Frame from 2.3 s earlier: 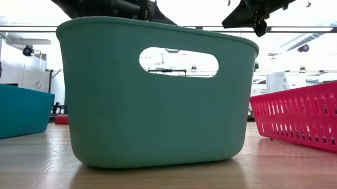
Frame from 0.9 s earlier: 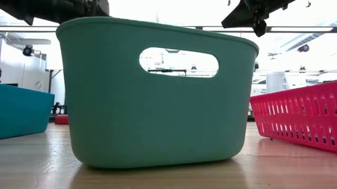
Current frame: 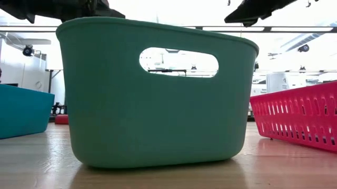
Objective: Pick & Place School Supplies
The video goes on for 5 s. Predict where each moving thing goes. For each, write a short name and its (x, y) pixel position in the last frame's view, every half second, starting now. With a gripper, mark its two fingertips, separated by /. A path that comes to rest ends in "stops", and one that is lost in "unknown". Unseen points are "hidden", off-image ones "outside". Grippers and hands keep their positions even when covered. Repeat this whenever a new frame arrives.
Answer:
right gripper: (225, 20)/(245, 26) (223, 35)/(244, 39) (213, 57)/(237, 62) (208, 83)/(233, 89) (218, 106)/(240, 110) (220, 116)/(241, 118) (220, 118)/(239, 120) (220, 121)/(238, 122) (221, 122)/(236, 123) (223, 122)/(234, 123) (224, 122)/(232, 123)

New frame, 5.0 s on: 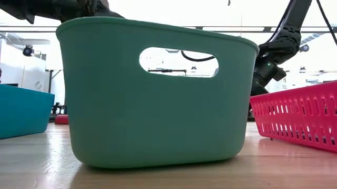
pink slotted basket: (300, 115) (300, 115) (300, 115) (300, 115) (300, 115) (300, 115) (300, 115) (304, 109) (302, 116) stops
purple eraser: hidden hidden hidden (255, 30) (287, 31) (301, 48) hidden hidden hidden hidden hidden
left gripper: (125, 19)/(111, 25) (125, 19)/(111, 25) (125, 19)/(111, 25) (122, 19)/(109, 25) (121, 19)/(108, 25) (121, 19)/(107, 25) stops
right gripper: (224, 122)/(232, 123) (222, 115)/(231, 118) (204, 75)/(213, 78) (244, 32)/(254, 38) (276, 29)/(290, 39) (294, 51)/(313, 61) (313, 94)/(331, 100) (316, 109)/(334, 111) (296, 83)/(322, 90) (251, 33)/(264, 47) (221, 39)/(240, 47)

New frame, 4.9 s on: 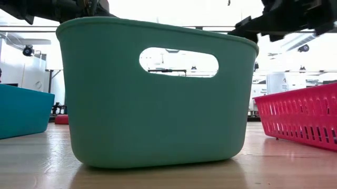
left gripper: (118, 20)/(106, 26) (117, 21)/(105, 26) (115, 21)/(103, 27) (113, 24)/(101, 29) (112, 25)/(100, 30) stops
right gripper: (226, 35)/(245, 43) (197, 54)/(218, 61) (173, 73)/(195, 79) (166, 92)/(188, 96) (166, 105)/(189, 108) (168, 116)/(192, 118) (173, 120)/(196, 121) (183, 118)/(207, 118) (189, 105)/(215, 106) (194, 89)/(221, 91) (207, 105)/(233, 106)

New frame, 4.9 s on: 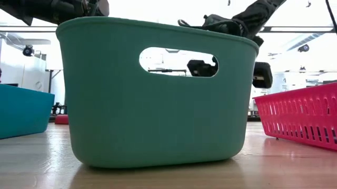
right gripper: (206, 102)/(233, 104) (208, 114)/(233, 115) (208, 119)/(232, 120) (208, 120)/(232, 121) (209, 121)/(232, 122) (208, 122)/(230, 123) (207, 123)/(229, 124) (206, 124)/(228, 125) (206, 124)/(226, 125) (205, 122)/(224, 124) (205, 114)/(224, 118)

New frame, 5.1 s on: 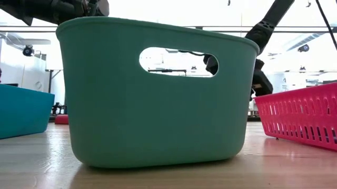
purple eraser: hidden hidden hidden hidden hidden hidden hidden (220, 58) (256, 36) (278, 22) hidden
right gripper: (205, 113)/(224, 117) (206, 119)/(225, 122) (207, 121)/(225, 124) (209, 122)/(222, 124) (211, 122)/(220, 124) (211, 122)/(220, 124) (206, 97)/(214, 99) (214, 62)/(224, 64) (249, 41)/(263, 42) (275, 42)/(292, 40) (287, 73)/(305, 72)

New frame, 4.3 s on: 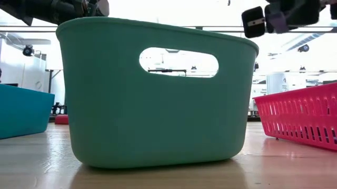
right gripper: (270, 29)/(286, 28) (282, 61)/(300, 59) (294, 92)/(313, 90) (301, 106)/(330, 103) (305, 96)/(336, 87) (271, 19)/(308, 16) (243, 15)/(299, 18) (242, 7)/(272, 24) (255, 11)/(269, 33) (267, 23)/(285, 46) (269, 36)/(289, 60)

